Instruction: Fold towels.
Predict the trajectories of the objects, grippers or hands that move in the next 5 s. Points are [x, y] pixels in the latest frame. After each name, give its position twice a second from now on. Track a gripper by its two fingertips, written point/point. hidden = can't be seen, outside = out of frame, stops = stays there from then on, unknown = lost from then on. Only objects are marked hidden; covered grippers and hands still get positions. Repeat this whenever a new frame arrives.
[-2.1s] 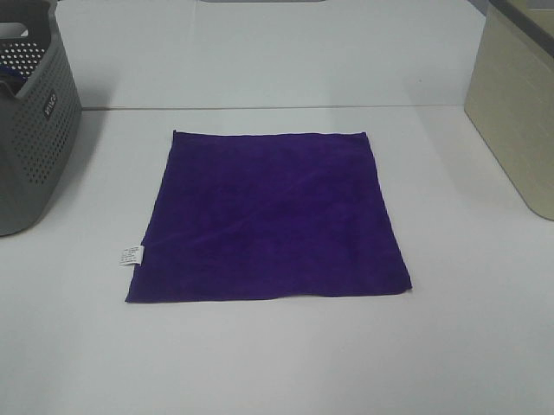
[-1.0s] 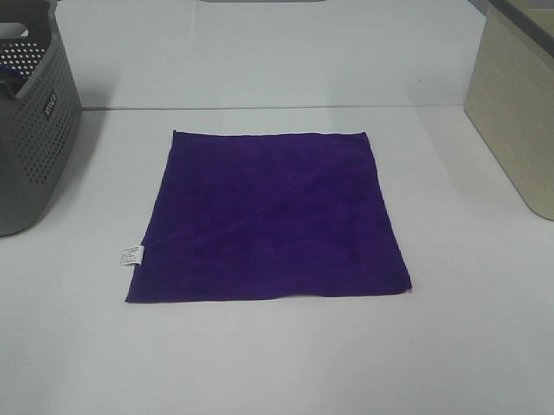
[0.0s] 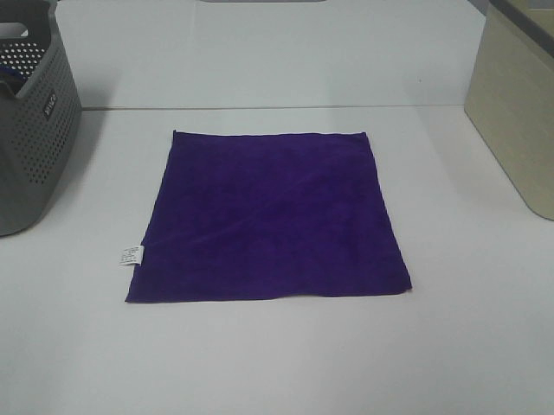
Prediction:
left gripper: outside outside outside outside outside [122, 207]/[47, 214] [135, 218]/[62, 227] [151, 232]/[80, 244] [161, 243]/[93, 258] [162, 251]/[98, 266] [188, 255]/[131, 267]
right gripper: outside outside outside outside outside [425, 176]/[488, 201] [415, 193]/[477, 217] [402, 213]/[462, 237] [393, 229]/[451, 254] [389, 238]/[444, 266] [368, 246]/[411, 264]

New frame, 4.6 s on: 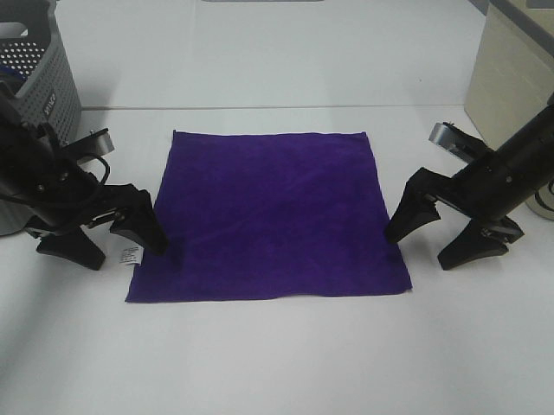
purple towel: [269, 218] [270, 217] [271, 217] [272, 218] [271, 213] [270, 196] [269, 171] [270, 160] [269, 154] [269, 157] [269, 163]
left gripper: [163, 252]/[99, 268] [194, 256]/[139, 266] [226, 259]/[179, 265] [209, 275]/[201, 274] [202, 256]/[196, 258] [202, 211]/[197, 213] [210, 161]/[205, 163] [204, 139]/[199, 140] [201, 129]/[195, 132] [205, 133]/[193, 136] [207, 139]/[174, 143]
right gripper: [389, 240]/[443, 268] [363, 247]/[403, 262] [337, 253]/[364, 257] [336, 260]/[342, 262] [336, 245]/[341, 247] [337, 201]/[342, 203] [337, 149]/[342, 151] [336, 133]/[342, 134] [332, 132]/[338, 134] [333, 137]/[351, 138] [339, 143]/[387, 144]

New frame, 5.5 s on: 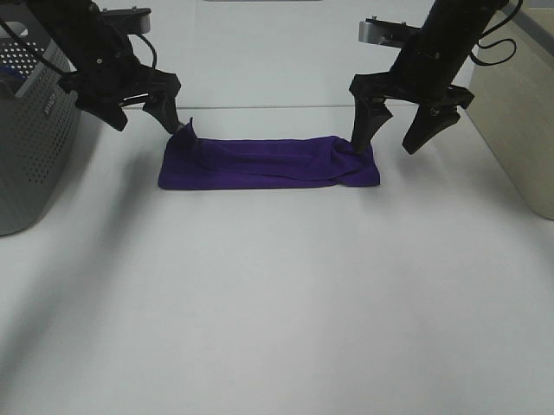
purple towel: [268, 163] [268, 163] [269, 163] [276, 164] [270, 162] [260, 157] [282, 160] [303, 169] stops
left gripper: [173, 133]/[120, 131] [173, 150]/[130, 167] [191, 153]/[152, 173] [210, 157]/[187, 170] [207, 154]/[202, 157] [219, 132]/[214, 135] [283, 132]/[266, 135] [341, 139]/[299, 140] [322, 98]/[276, 97] outside outside
right gripper: [357, 152]/[409, 153] [357, 152]/[409, 153] [357, 152]/[409, 154] [357, 152]/[409, 154] [359, 141]/[412, 144] [366, 106]/[422, 109] [375, 69]/[434, 72] [381, 44]/[443, 49] [384, 35]/[447, 41] outside outside

